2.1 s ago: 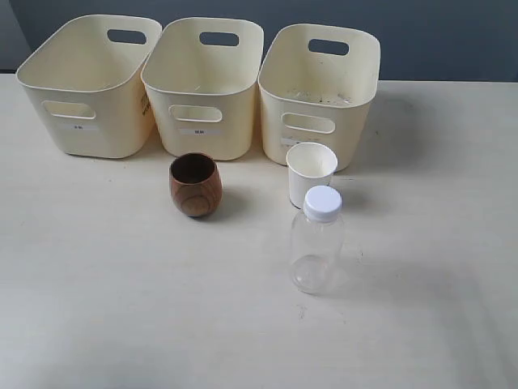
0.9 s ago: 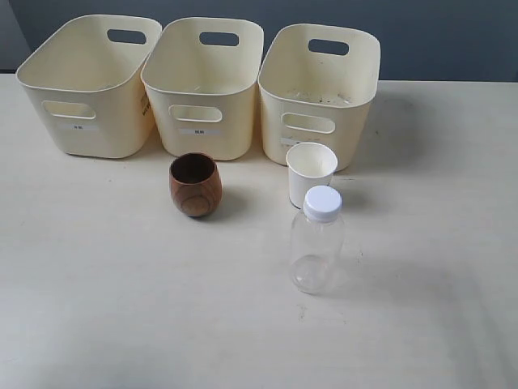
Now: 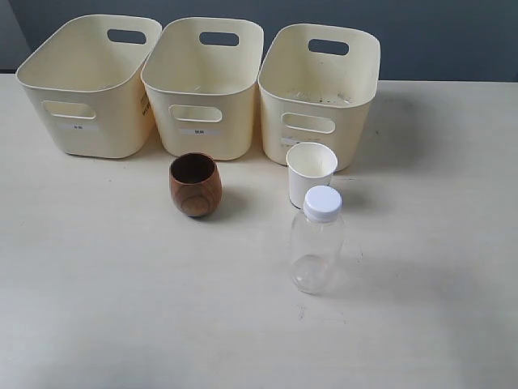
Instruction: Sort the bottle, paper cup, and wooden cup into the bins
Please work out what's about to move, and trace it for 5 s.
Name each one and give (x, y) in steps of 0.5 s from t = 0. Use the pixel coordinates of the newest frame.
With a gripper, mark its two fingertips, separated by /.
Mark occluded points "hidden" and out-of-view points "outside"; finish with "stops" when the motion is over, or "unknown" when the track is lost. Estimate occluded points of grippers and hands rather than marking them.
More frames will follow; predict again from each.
clear plastic bottle with white cap: (316, 241) (316, 241) (316, 241) (316, 241) (316, 241) (316, 241) (316, 241) (316, 241) (316, 241) (316, 241) (308, 119)
black robot gripper: outside outside outside outside outside (340, 223)/(303, 192) (316, 226)/(289, 203) (321, 228)/(300, 206) (313, 229)/(298, 208) (311, 228)/(304, 205) (316, 96)/(310, 75)

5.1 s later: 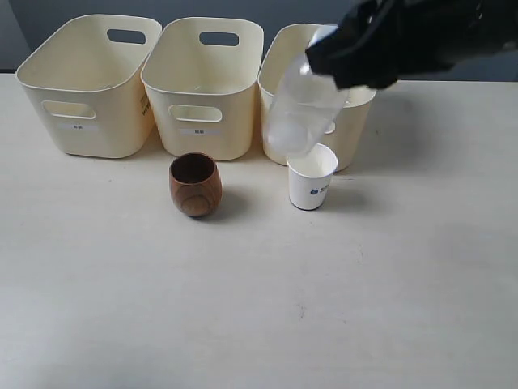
clear plastic bottle with white cap: (307, 95) (326, 49) (330, 55) (327, 65) (317, 76) (311, 81) (310, 81) (319, 77) hidden (319, 72) (319, 72)
black robot gripper: (317, 70)/(311, 49) (316, 37)/(308, 19) (314, 45)/(307, 31) (308, 55)/(306, 40) (299, 64)/(304, 45) (299, 71)/(296, 53) (306, 76)/(285, 57) (304, 68)/(296, 35) (292, 140)/(302, 117) (283, 178)/(305, 163) (279, 183)/(303, 169)

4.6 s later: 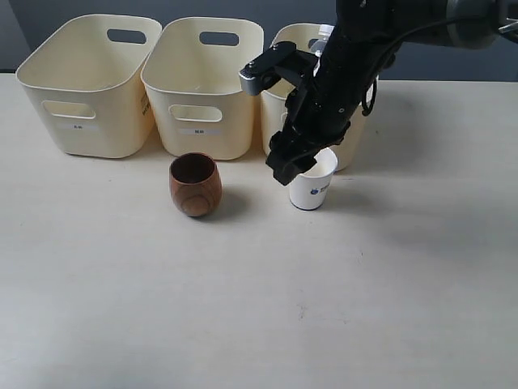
clear plastic bottle with white cap: (319, 72) (319, 72) (319, 72) hidden (325, 72) (334, 76) stops
white paper cup: (311, 176) (311, 176) (306, 176) (298, 143) (260, 66) (227, 18) (204, 34) (202, 63) (203, 80) (204, 87) hidden
black robot gripper: (282, 180)/(305, 165) (278, 184)/(302, 170) (279, 182)/(293, 174) (273, 151)/(284, 143) (247, 94)/(253, 77) (209, 58)/(215, 35) (182, 71)/(191, 47) (177, 93)/(188, 70) (168, 93)/(179, 64) (162, 129)/(182, 105) (167, 184)/(187, 161)

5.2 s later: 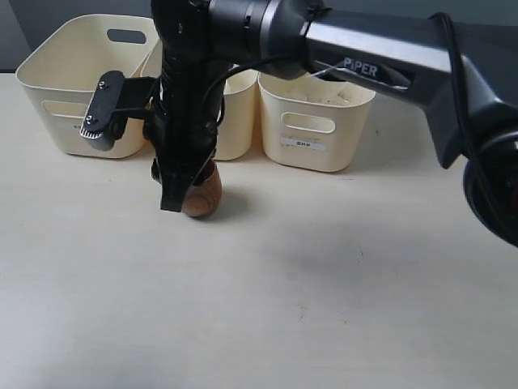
brown wooden cup: (195, 185) (195, 185) (195, 185) (195, 185) (195, 185) (191, 171) (112, 66) (82, 22) (94, 59) hidden hidden
black robot gripper: (172, 204)/(187, 177) (174, 205)/(188, 179) (177, 209)/(189, 183) (176, 206)/(187, 182) (178, 210)/(186, 189) (174, 203)/(181, 181) (108, 113)/(110, 86) (85, 74)/(84, 46) (91, 101)/(89, 75) (88, 107)/(87, 79) (81, 109)/(84, 71)

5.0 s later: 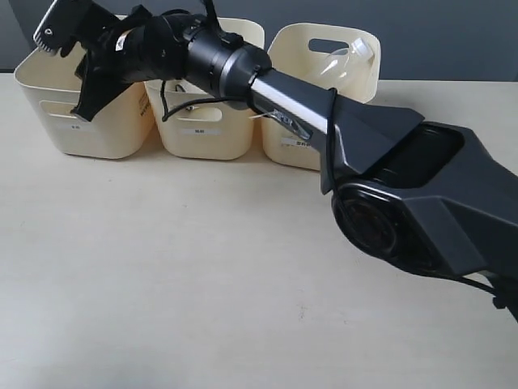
brown wooden cup: hidden (107, 81) (95, 90) (91, 92) stops
black robot gripper: (81, 109)/(84, 71) (32, 23)/(39, 2) outside outside outside outside (111, 97)/(138, 50) (427, 165)/(435, 124) outside outside outside

